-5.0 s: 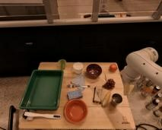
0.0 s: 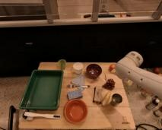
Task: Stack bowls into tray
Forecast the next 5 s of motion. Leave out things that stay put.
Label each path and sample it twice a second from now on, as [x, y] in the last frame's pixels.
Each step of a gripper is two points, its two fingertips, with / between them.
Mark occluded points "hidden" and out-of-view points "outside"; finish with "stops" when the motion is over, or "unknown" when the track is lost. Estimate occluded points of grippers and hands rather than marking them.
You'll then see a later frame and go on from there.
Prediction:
robot's right gripper: [130, 85]/[113, 74] [129, 83]/[111, 74] [128, 82]/[110, 74] [127, 80]/[110, 74] [126, 79]/[108, 73] [124, 77]/[107, 73] [123, 76]/[106, 73] [121, 77]/[104, 73] [119, 77]/[102, 72] [114, 76]/[98, 72] [111, 76]/[95, 72]

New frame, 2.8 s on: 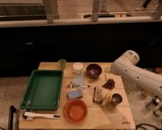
robot's right gripper: [124, 77]/[106, 73] [123, 76]/[105, 73] [120, 77]/[103, 73] [116, 76]/[100, 72] [112, 76]/[96, 72] [110, 76]/[95, 72] [108, 76]/[96, 73] [105, 75]/[101, 74] [107, 74]/[106, 74] [106, 74]/[105, 74] [105, 73]/[104, 73]

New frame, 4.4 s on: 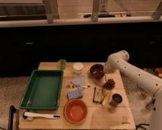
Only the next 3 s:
dark purple bowl: [97, 71] [96, 71] [94, 72] [92, 73] [91, 74] [89, 75] [88, 76]
robot's right gripper: [106, 74]/[105, 74] [105, 74]/[104, 74] [103, 72]/[102, 72] [102, 72]/[101, 72] [101, 73]/[100, 73] [99, 75]/[98, 75] [99, 78]/[98, 78]

